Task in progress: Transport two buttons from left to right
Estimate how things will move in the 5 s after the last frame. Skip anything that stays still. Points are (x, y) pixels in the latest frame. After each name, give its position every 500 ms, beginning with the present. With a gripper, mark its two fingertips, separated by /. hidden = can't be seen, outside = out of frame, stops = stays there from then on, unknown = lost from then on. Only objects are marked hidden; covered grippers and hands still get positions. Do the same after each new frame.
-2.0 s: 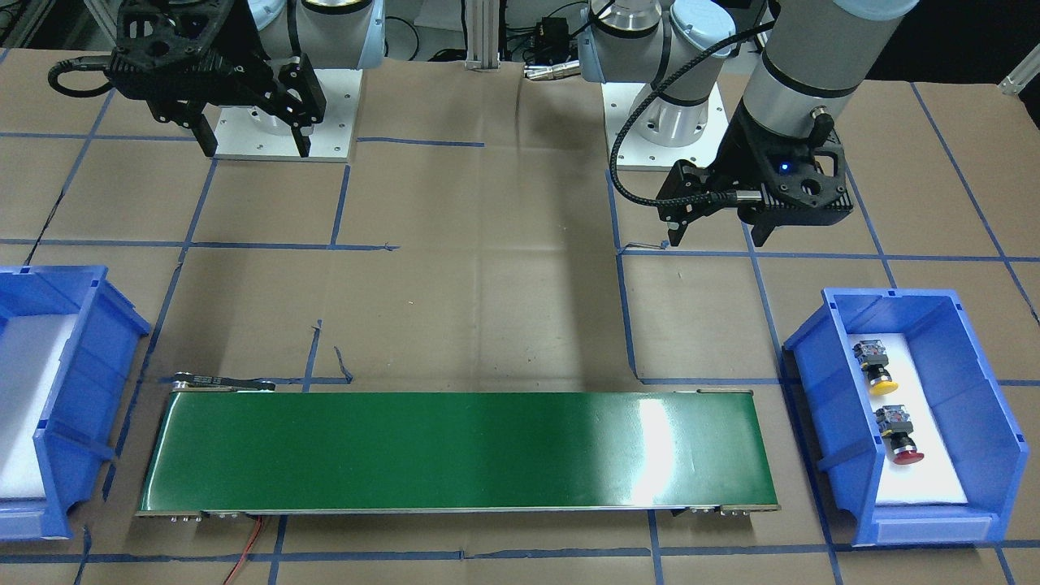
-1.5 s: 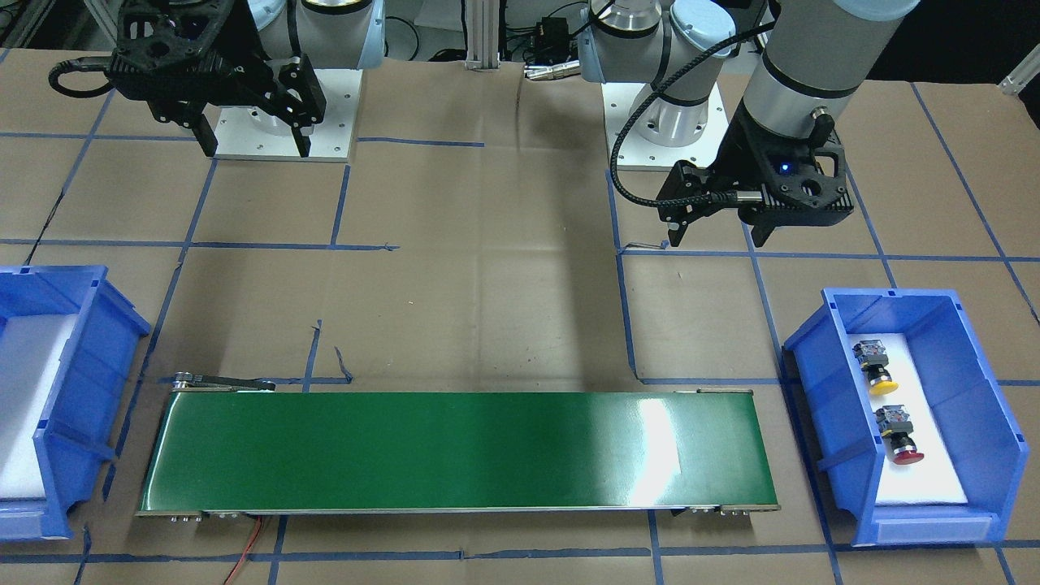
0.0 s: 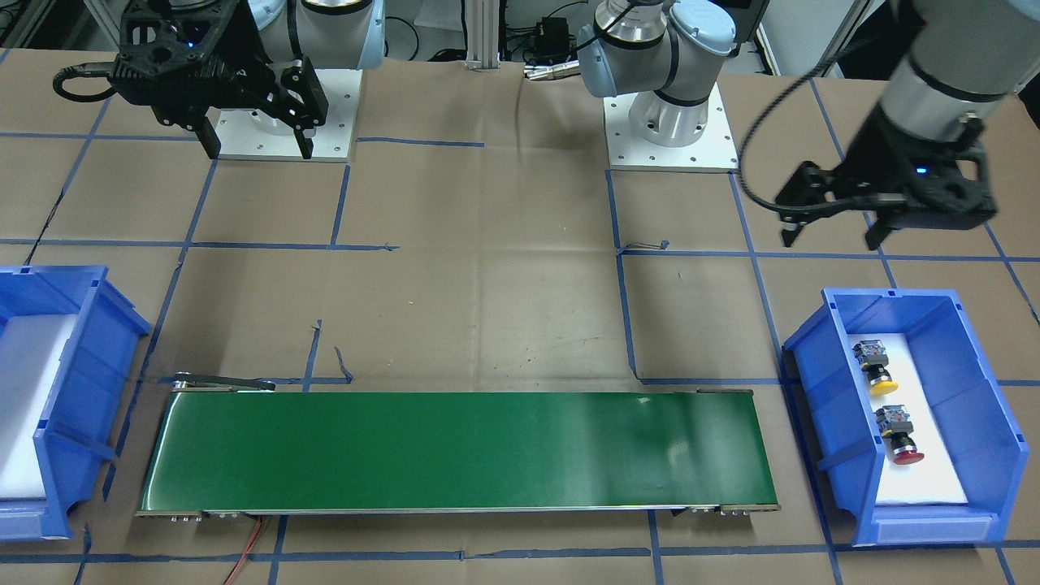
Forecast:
yellow push button: (876, 367) (876, 367) (876, 367) (876, 367) (876, 367) (876, 367) (879, 366) (884, 363) (888, 360) (934, 347) (974, 337)
robot's left gripper: (865, 246)/(789, 243) (974, 247)/(903, 244) (1004, 276)/(935, 276) (984, 323)/(920, 323) (949, 357)/(890, 357) (912, 371)/(857, 371) (897, 370)/(844, 370) (889, 370)/(848, 371) (884, 366)/(862, 368) (951, 343)/(926, 344) (981, 342)/(950, 341)

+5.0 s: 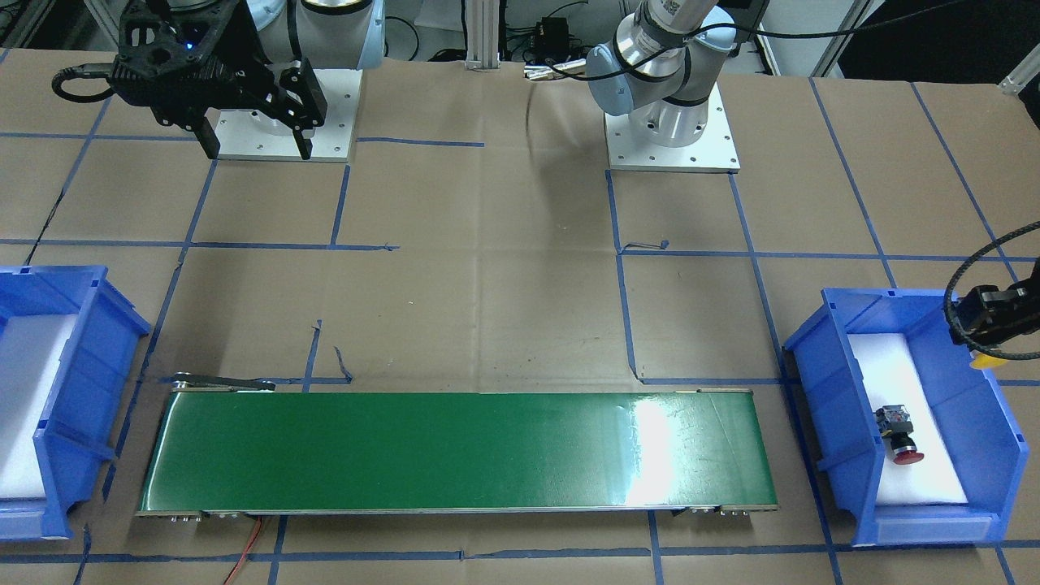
yellow push button: (981, 335) (877, 372) (772, 409) (740, 425) (717, 440) (698, 447) (683, 447) (667, 447) (650, 447) (633, 447) (615, 447)
robot's left gripper: (983, 339)/(953, 339) (892, 377)/(858, 375) (779, 409)/(746, 407) (735, 437)/(705, 435) (717, 446)/(689, 444) (726, 451)/(685, 448) (770, 432)/(697, 427) (798, 346)/(718, 341) (825, 307)/(744, 302) (948, 311)/(870, 312) (1028, 309)/(955, 309)

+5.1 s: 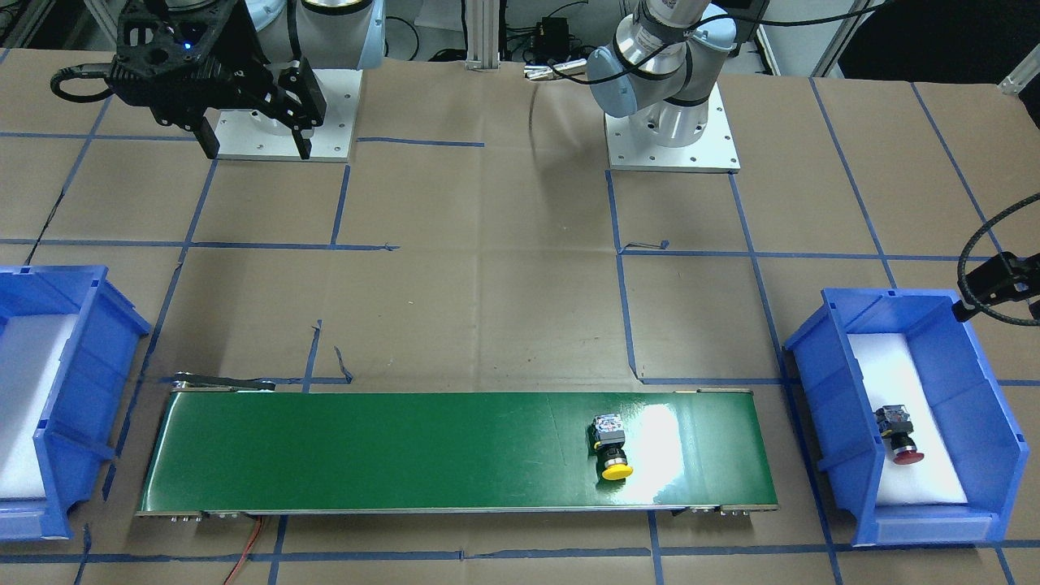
yellow push button: (611, 447) (596, 447) (580, 447) (564, 447) (547, 447) (530, 447) (514, 447) (498, 447) (481, 448) (462, 449) (444, 449)
red push button: (899, 434) (899, 434) (899, 434) (899, 434) (898, 433) (896, 432) (907, 424) (961, 376) (961, 355) (880, 367) (780, 390)
robot's left gripper: (1029, 317)/(957, 317) (999, 381)/(934, 380) (964, 418)/(904, 418) (938, 431)/(878, 431) (924, 438)/(868, 437) (903, 439)/(876, 439) (913, 429)/(888, 429) (968, 386)/(939, 386) (994, 350)/(963, 351) (883, 369)/(850, 371) (776, 392)/(743, 393)
robot's right gripper: (304, 156)/(220, 155) (304, 156)/(220, 155) (304, 156)/(220, 155) (304, 156)/(220, 155) (309, 161)/(227, 160) (313, 166)/(233, 165) (306, 195)/(223, 194) (303, 244)/(218, 244) (308, 300)/(224, 300) (312, 341)/(231, 341) (313, 351)/(233, 351)

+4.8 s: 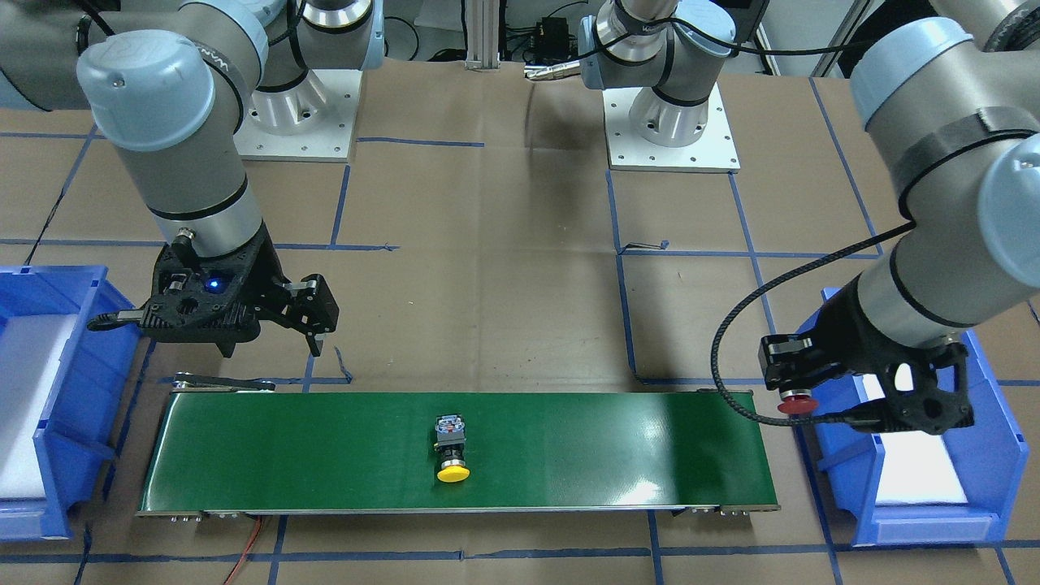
yellow push button: (450, 449) (433, 449) (415, 449) (398, 449) (381, 449) (364, 449) (346, 450) (335, 450) (325, 450) (283, 442) (159, 412)
red push button: (793, 382) (757, 404) (721, 426) (695, 442) (693, 443) (692, 444) (688, 444) (673, 444) (659, 445) (644, 445) (627, 445)
robot's left gripper: (807, 379)/(773, 381) (742, 411)/(710, 412) (717, 440)/(687, 440) (708, 443)/(679, 443) (706, 444)/(678, 444) (705, 444)/(677, 444) (707, 444)/(678, 444) (735, 444)/(671, 445) (760, 424)/(689, 426) (770, 346)/(695, 348) (772, 253)/(695, 254)
robot's right gripper: (314, 349)/(234, 349) (314, 354)/(234, 353) (317, 373)/(240, 373) (318, 395)/(240, 395) (323, 418)/(247, 419) (331, 428)/(258, 427) (347, 432)/(278, 430) (351, 434)/(283, 433) (350, 440)/(291, 438) (326, 444)/(296, 443) (266, 434)/(233, 435)

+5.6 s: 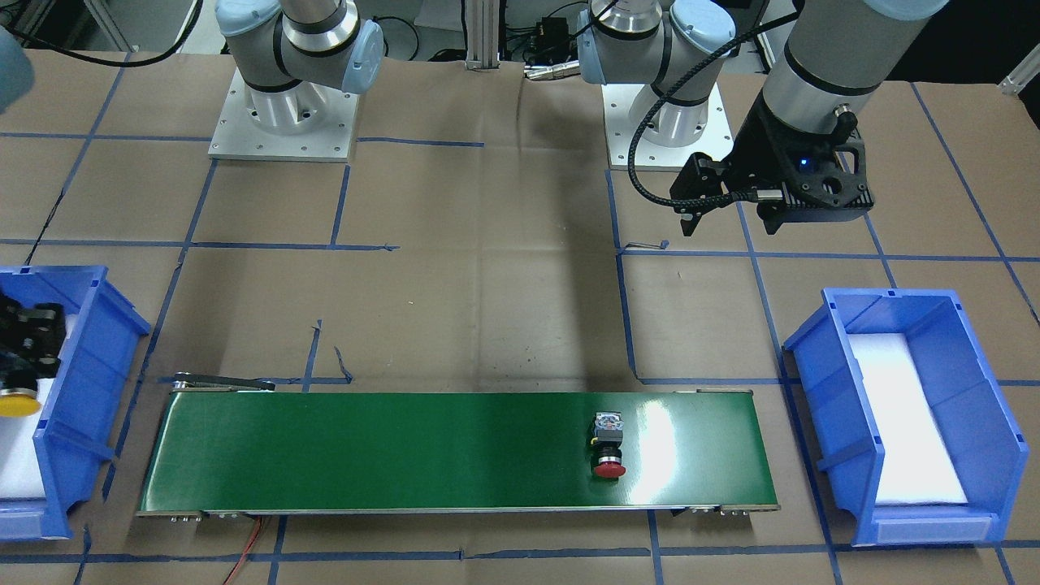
yellow push button: (19, 379) hidden hidden (17, 369) (29, 357) (40, 348) stops
red push button: (608, 445) (591, 445) (574, 445) (557, 445) (539, 445) (522, 445) (504, 445) (486, 445) (468, 445) (450, 446) (432, 447)
robot's right gripper: (57, 371)/(17, 373) outside (0, 363)/outside (37, 362)/(6, 365) (49, 351)/(20, 352) (58, 343)/(27, 344) (55, 343)/outside (14, 353)/outside (30, 355)/outside (176, 345)/(97, 342) (279, 356)/(208, 357)

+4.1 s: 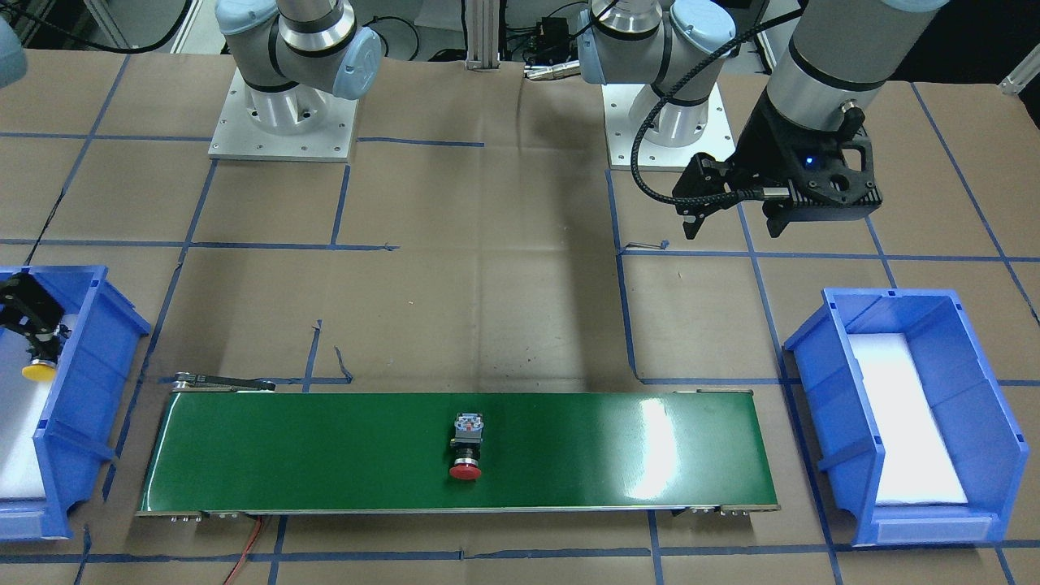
red push button: (466, 445) (448, 446) (430, 447) (412, 447) (394, 448) (377, 449) (361, 449) (333, 449) (286, 452) (252, 453) hidden
robot's right gripper: (47, 352)/outside (193, 345)/(115, 343) (288, 359)/(217, 360) (350, 386)/(281, 389) (370, 409)/(306, 407) (374, 425)/(310, 421) (381, 432)/(319, 427) (375, 430)/(332, 426) (351, 430)/(322, 427) (234, 424)/(199, 422) (15, 400)/outside

